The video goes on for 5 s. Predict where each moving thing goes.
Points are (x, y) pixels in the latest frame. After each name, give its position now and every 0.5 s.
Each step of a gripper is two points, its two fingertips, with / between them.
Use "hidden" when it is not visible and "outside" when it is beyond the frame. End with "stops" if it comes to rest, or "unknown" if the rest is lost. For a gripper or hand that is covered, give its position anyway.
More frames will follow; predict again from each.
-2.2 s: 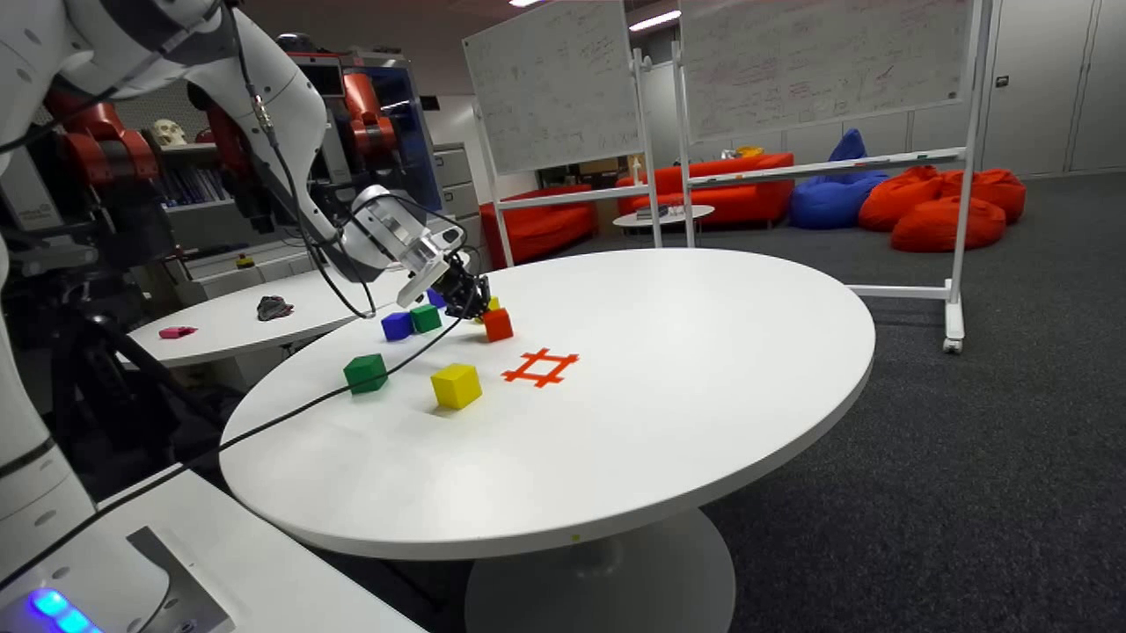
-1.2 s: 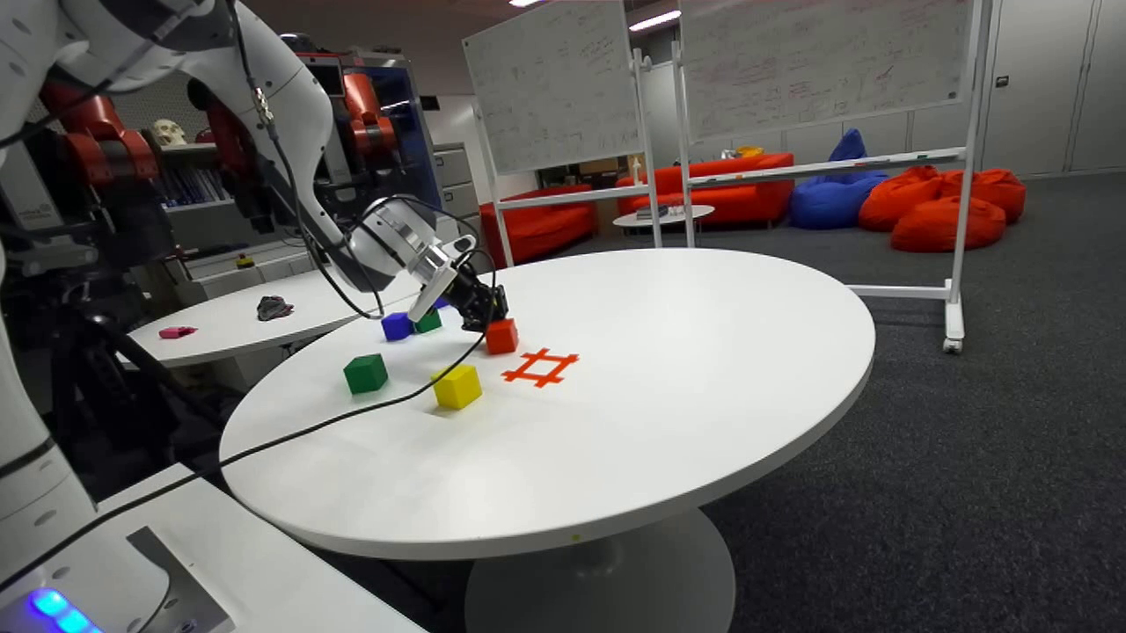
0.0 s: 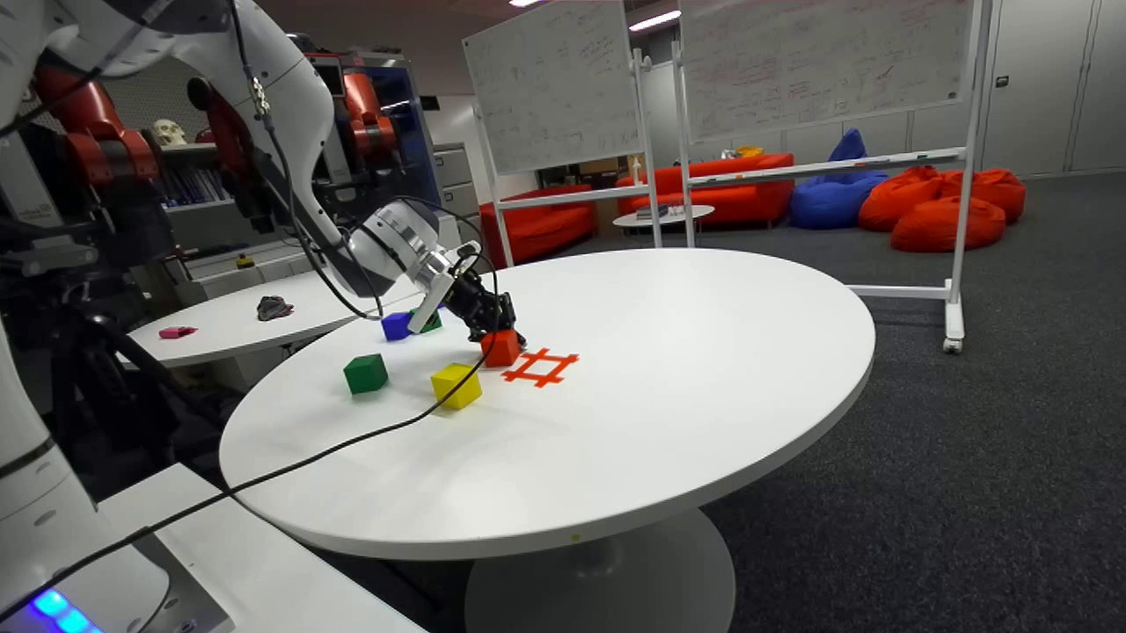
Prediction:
gripper: (524, 347)/(524, 348) (521, 346)/(521, 346) (515, 344)/(514, 344) (509, 342)/(509, 342) (489, 338)/(489, 338) (476, 338)/(476, 338) (476, 337)/(476, 337) (473, 338)/(473, 339) (449, 338)/(449, 339) (447, 340)/(447, 340) (439, 340)/(439, 341)

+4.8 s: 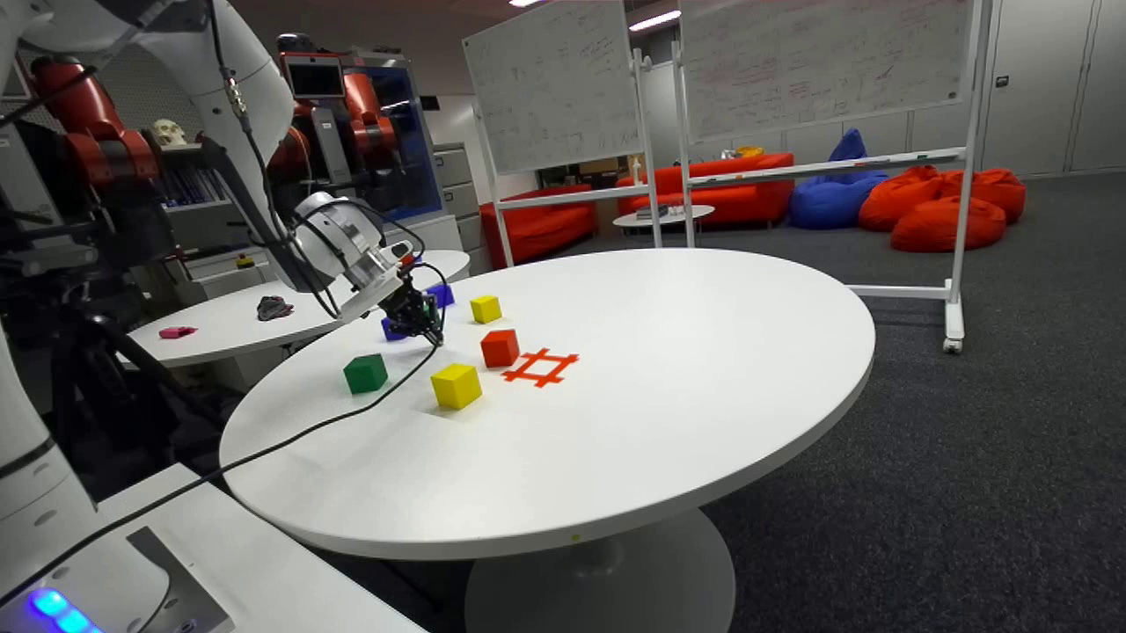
gripper: (441, 341)/(440, 341) (438, 340)/(438, 341) (434, 340)/(434, 340) (427, 340)/(427, 340) (420, 331)/(420, 331) (402, 305)/(402, 305) (415, 306)/(415, 306) (448, 300)/(448, 300) (472, 295)/(471, 295) (472, 296)/(472, 296) (486, 320)/(486, 320)

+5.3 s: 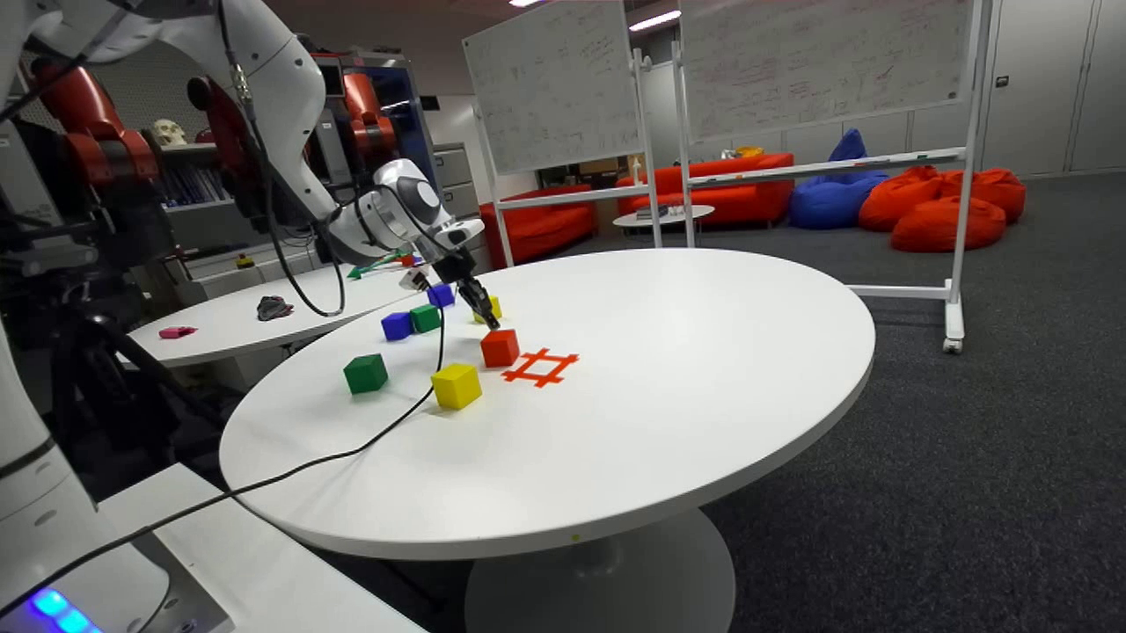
gripper: (497, 327)/(496, 327) (504, 327)/(504, 326) (501, 332)/(501, 332) (494, 350)/(494, 350) (495, 353)/(494, 353) (495, 353)/(495, 353) (503, 354)/(503, 354) (514, 354)/(514, 354) stops

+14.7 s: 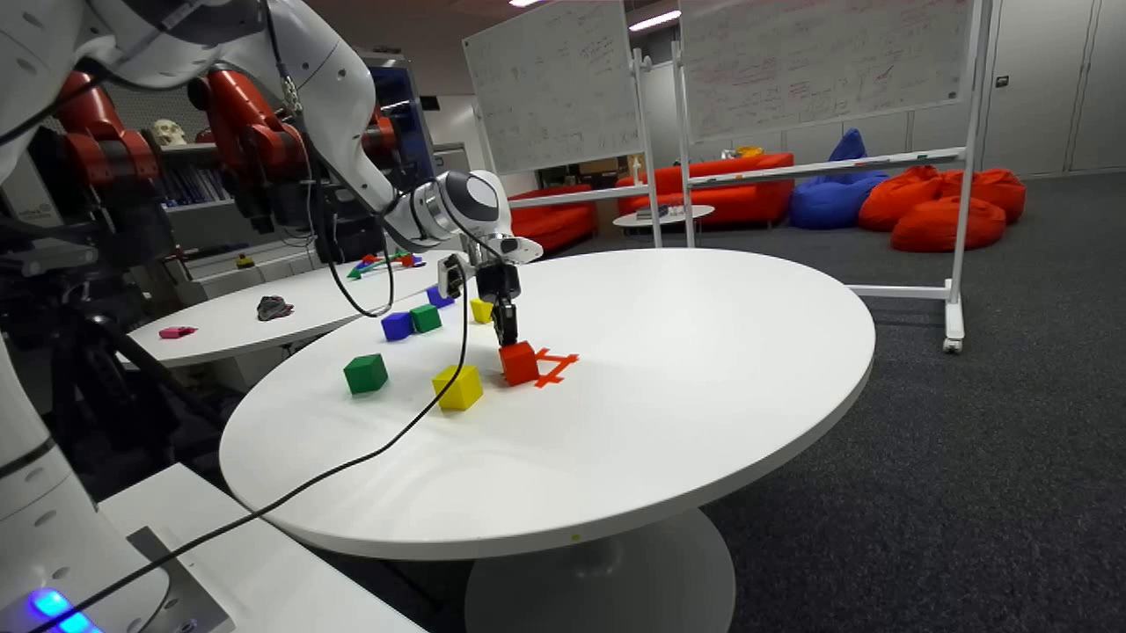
gripper: (515, 367)/(515, 367) (515, 367)/(515, 367) (515, 367)/(515, 367) (509, 358)/(509, 358) (485, 333)/(485, 333) (481, 332)/(481, 332) (486, 344)/(486, 344) (495, 354)/(495, 354) stops

